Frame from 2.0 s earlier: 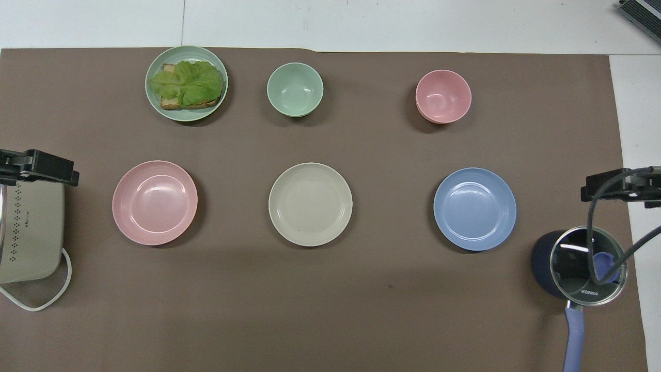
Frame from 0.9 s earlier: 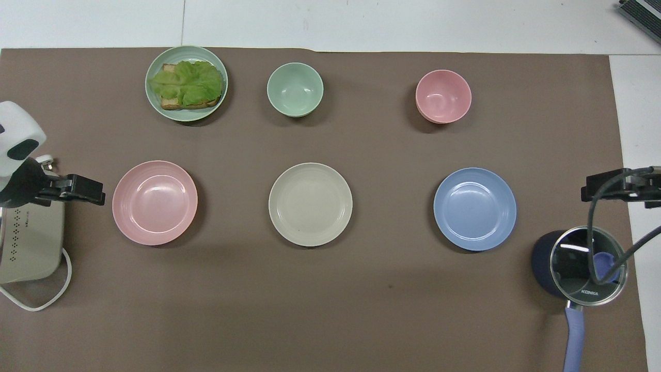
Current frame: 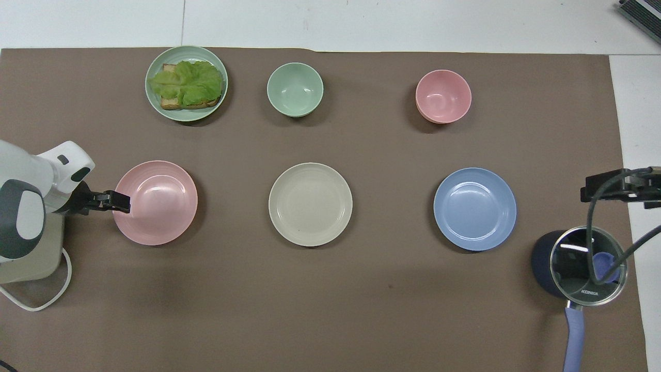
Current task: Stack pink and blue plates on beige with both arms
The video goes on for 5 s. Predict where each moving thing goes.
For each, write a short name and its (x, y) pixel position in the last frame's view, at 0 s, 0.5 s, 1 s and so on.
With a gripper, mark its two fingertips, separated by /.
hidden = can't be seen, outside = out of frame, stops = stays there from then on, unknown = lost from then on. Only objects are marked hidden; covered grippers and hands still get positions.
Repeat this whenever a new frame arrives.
pink plate: (155, 203) (155, 203) (155, 203) (158, 211) (179, 202) (243, 199) (303, 203) (313, 205) stops
robot's left gripper: (124, 207)/(86, 209) (134, 207)/(97, 209) (132, 210)/(109, 211) (116, 214)/(114, 214) (126, 205)/(124, 205) (199, 207)/(197, 208) (262, 213)/(260, 214) (274, 214)/(272, 215) (281, 210)/(264, 216) (258, 185)/(222, 196) (172, 167)/(132, 173)

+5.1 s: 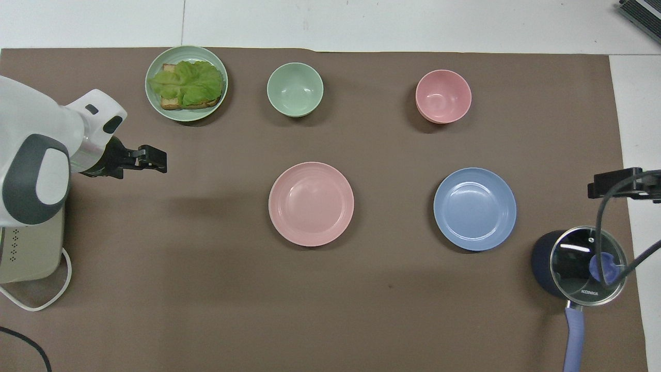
blue plate: (474, 209) (474, 209) (474, 209) (474, 209) (474, 209) (474, 209) (473, 209) (473, 201) (452, 189) (396, 187) (352, 195)
robot's left gripper: (163, 166)/(122, 173) (119, 173)/(71, 176) (98, 170)/(45, 173) (89, 171)/(34, 174) stops
robot's right gripper: (655, 196)/(593, 191) (651, 194)/(590, 193) (624, 190)/(569, 189) (577, 184)/(531, 186) (552, 184)/(513, 187) (529, 190)/(495, 193) (518, 194)/(498, 196) (512, 192)/(511, 192) (509, 174)/(507, 174) (446, 178)/(444, 179) (394, 190)/(392, 190)

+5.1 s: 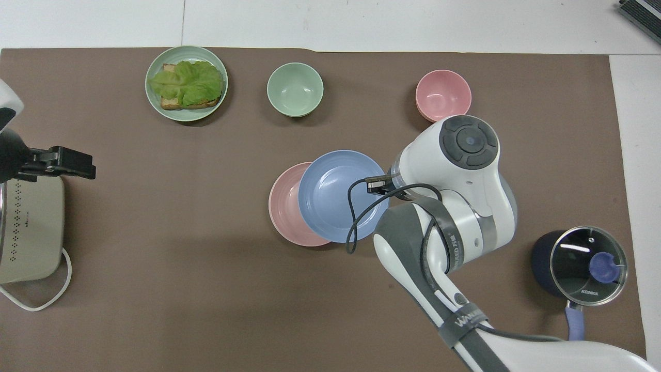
blue plate: (344, 196) (329, 199) (322, 201) (317, 203) (313, 204) stops
robot's right gripper: (388, 192)/(386, 192) (372, 195)/(370, 195) (366, 197)/(364, 197) (360, 198)/(358, 198) (369, 198)/(348, 200) (405, 173)/(365, 175) (470, 162)/(425, 159) (560, 171)/(510, 163) (612, 179)/(560, 170) outside/(603, 180) (658, 193)/(598, 185)

